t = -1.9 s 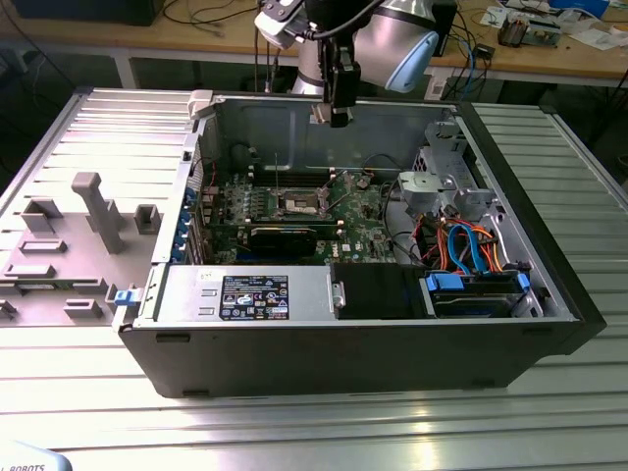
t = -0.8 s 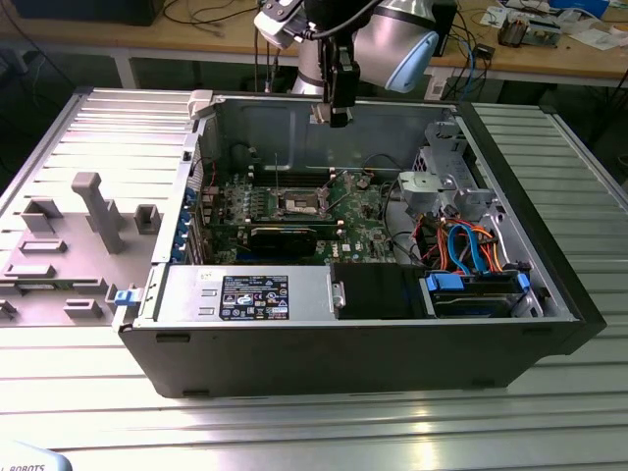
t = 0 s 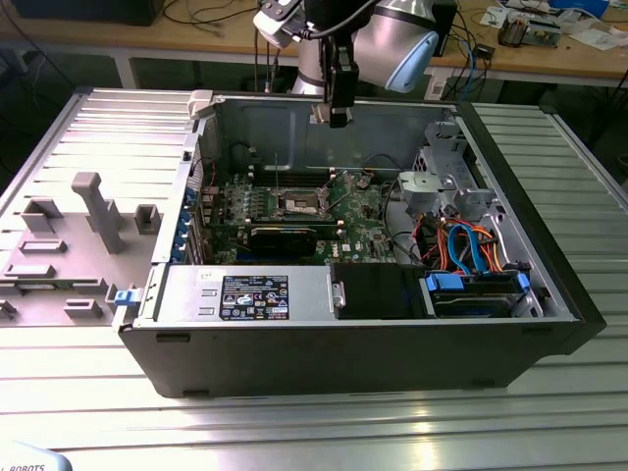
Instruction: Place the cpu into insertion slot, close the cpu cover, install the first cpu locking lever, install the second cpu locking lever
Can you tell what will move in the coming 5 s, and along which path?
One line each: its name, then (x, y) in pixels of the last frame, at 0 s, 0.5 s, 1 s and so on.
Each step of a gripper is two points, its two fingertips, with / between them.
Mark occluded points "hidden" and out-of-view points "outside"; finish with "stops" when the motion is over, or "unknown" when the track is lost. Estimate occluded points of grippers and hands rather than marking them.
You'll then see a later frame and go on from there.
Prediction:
square CPU chip: (334, 114) (334, 114) (334, 114) (334, 114) (334, 114) (334, 114) (334, 114) (333, 114) (330, 117) (326, 121) (325, 126)
gripper: (336, 124)/(332, 106) (336, 124)/(332, 106) (336, 124)/(332, 106) (336, 124)/(332, 106) (335, 125)/(333, 107) (335, 125)/(333, 107) (335, 125)/(333, 107) (334, 125)/(333, 107) (329, 126)/(328, 107) (326, 131)/(326, 113) (325, 136)/(325, 118)

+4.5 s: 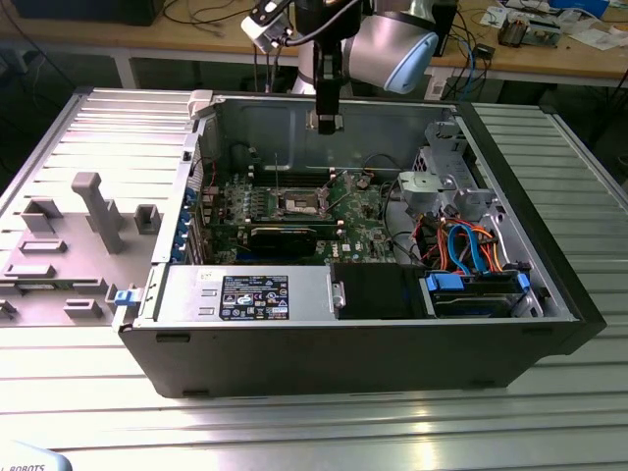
square CPU chip: (326, 121) (325, 126) (325, 126) (325, 127) (325, 129) (325, 129) (325, 130) stops

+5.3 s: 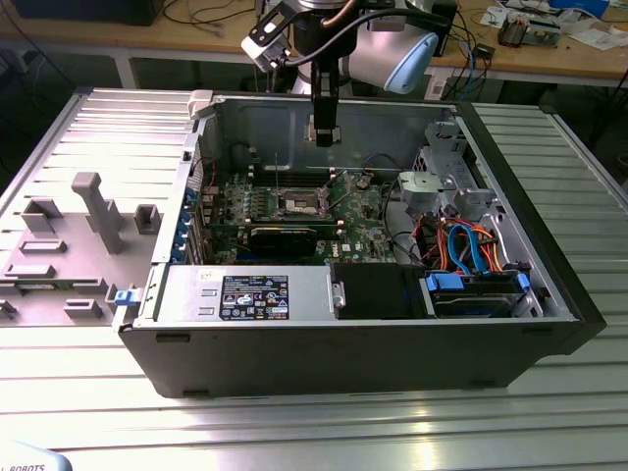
square CPU chip: (324, 134) (323, 136) (321, 139) (315, 145) (311, 149) (310, 152) (310, 155) (310, 157) (309, 160) (309, 168) (308, 173)
gripper: (324, 143)/(324, 125) (324, 144)/(324, 126) (320, 150)/(320, 132) (312, 156)/(312, 138) (311, 158)/(310, 140) (310, 161)/(309, 143) (310, 161)/(309, 143) (310, 164)/(309, 145) (309, 170)/(308, 152) (308, 177)/(307, 159) (307, 183)/(306, 164)

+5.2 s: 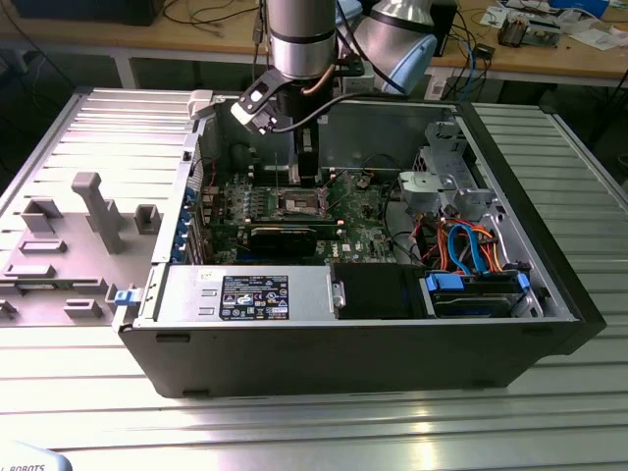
square CPU chip: (307, 175) (307, 177) (307, 179) (306, 181) (306, 183) (305, 185) (305, 190) (304, 195) (303, 198) stops
gripper: (307, 184)/(306, 166) (307, 187)/(306, 169) (307, 187)/(306, 169) (307, 187)/(306, 169) (307, 188)/(306, 170) (306, 193)/(305, 175) (306, 200)/(305, 181) (304, 204)/(303, 186) (303, 209)/(302, 191) stops

